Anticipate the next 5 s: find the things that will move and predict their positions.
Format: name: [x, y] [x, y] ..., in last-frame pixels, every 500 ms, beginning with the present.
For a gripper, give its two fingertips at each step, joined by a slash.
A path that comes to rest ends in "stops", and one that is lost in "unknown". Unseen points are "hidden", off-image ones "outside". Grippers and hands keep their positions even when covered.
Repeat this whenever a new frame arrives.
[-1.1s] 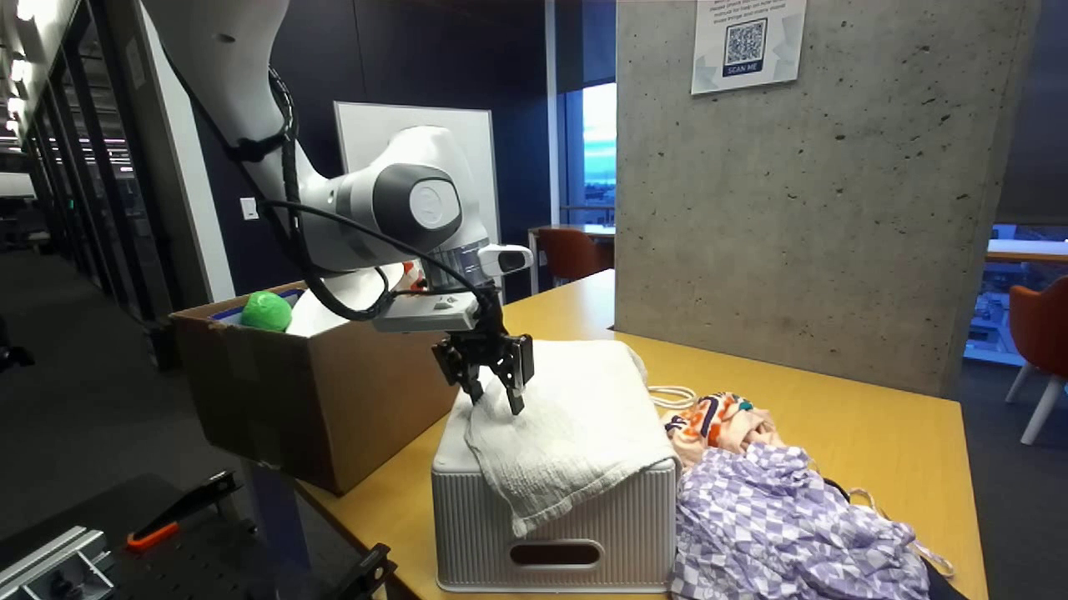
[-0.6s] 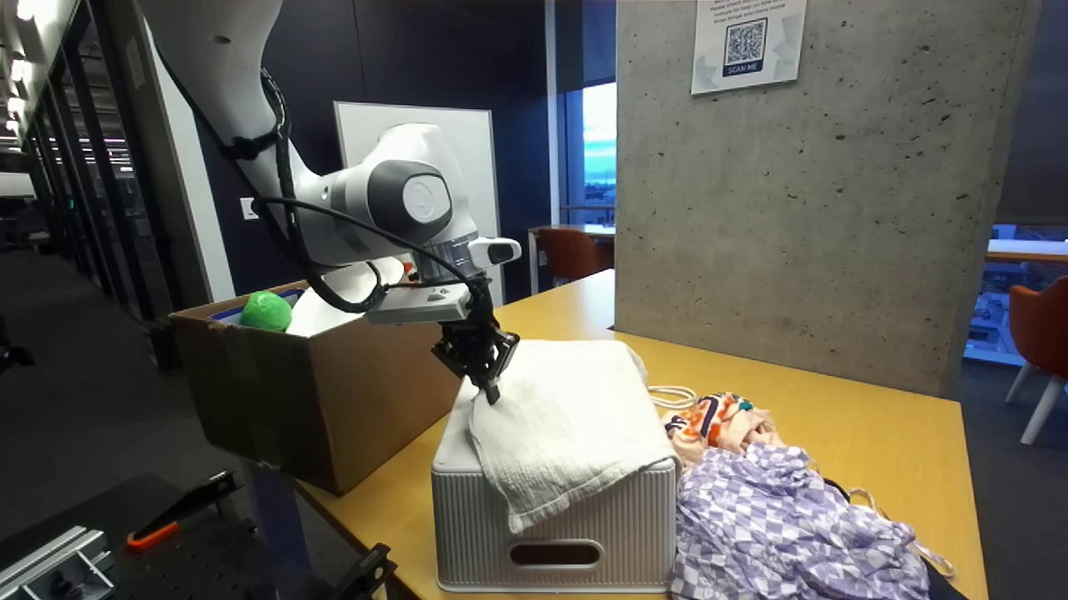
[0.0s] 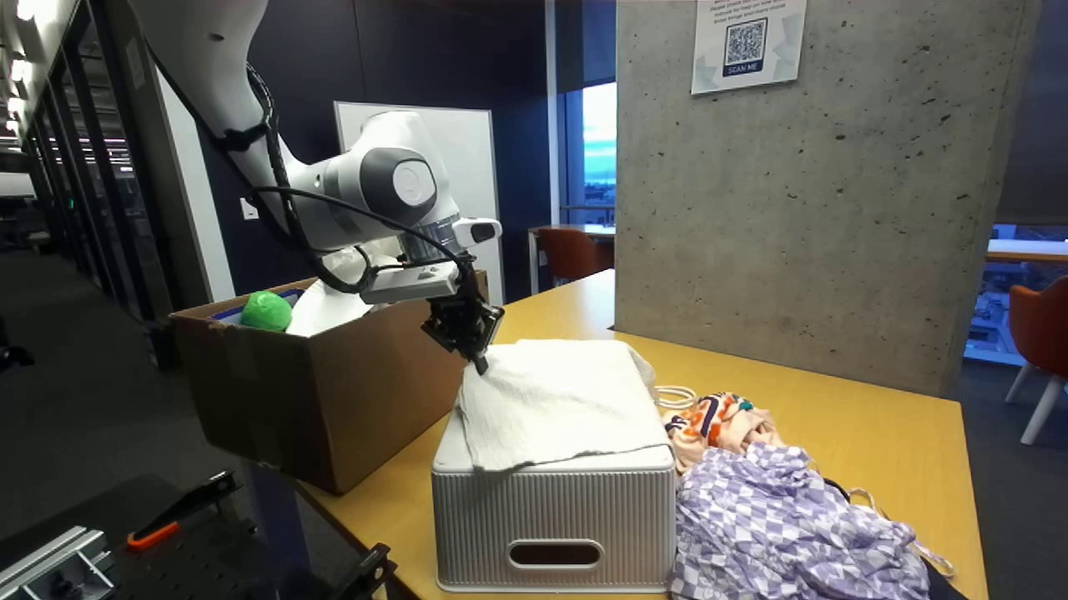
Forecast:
white towel: [556, 403] [542, 402] [528, 401] [522, 402] [535, 402] [541, 402] [541, 402] [541, 402] [537, 407] [532, 416] [532, 420]
gripper: [482, 372]/[480, 372] [462, 359]/[461, 359] [443, 363]/[441, 363] [414, 373]/[403, 374] [461, 398]/[421, 398] [539, 402]/[484, 399] [562, 405]/[510, 403] [550, 405]/[500, 399] [536, 431]/[487, 416] [536, 449]/[487, 428] [538, 456]/[490, 431]

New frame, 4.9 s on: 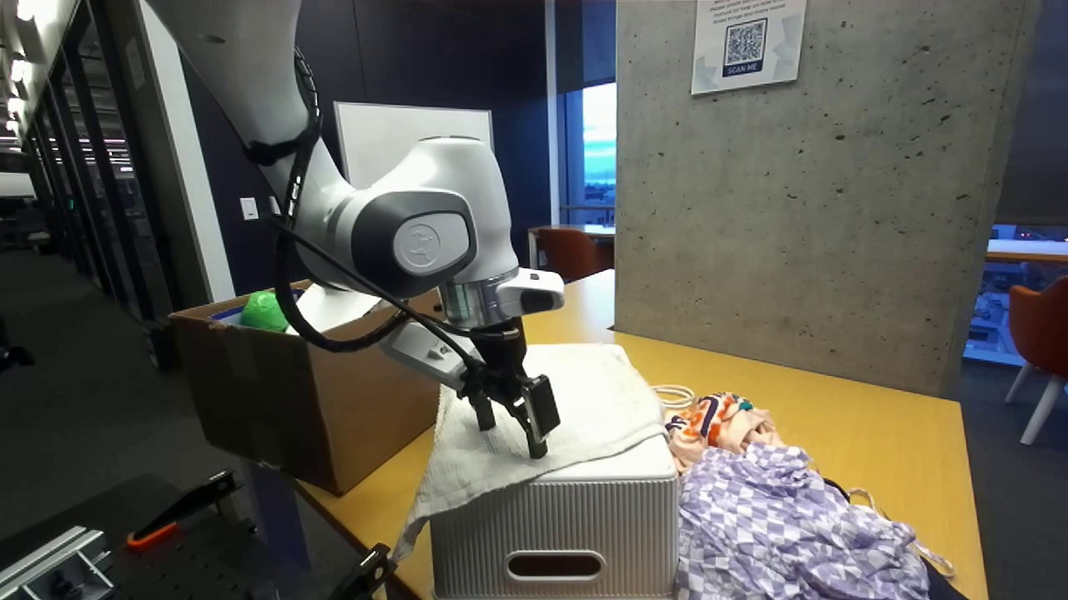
white towel: [532, 420] [532, 421] [532, 422] [532, 422] [532, 422] [533, 423] [536, 429] [542, 439] [550, 449] [553, 457] [554, 458]
gripper: [537, 456]/[489, 431] [585, 449]/[533, 426] [621, 407]/[567, 394] [608, 389]/[558, 379] [589, 397]/[541, 386] [587, 405]/[541, 391] [594, 415]/[547, 400] [605, 427]/[556, 410] [626, 432]/[574, 416] [641, 436]/[587, 419] [663, 416]/[605, 400]

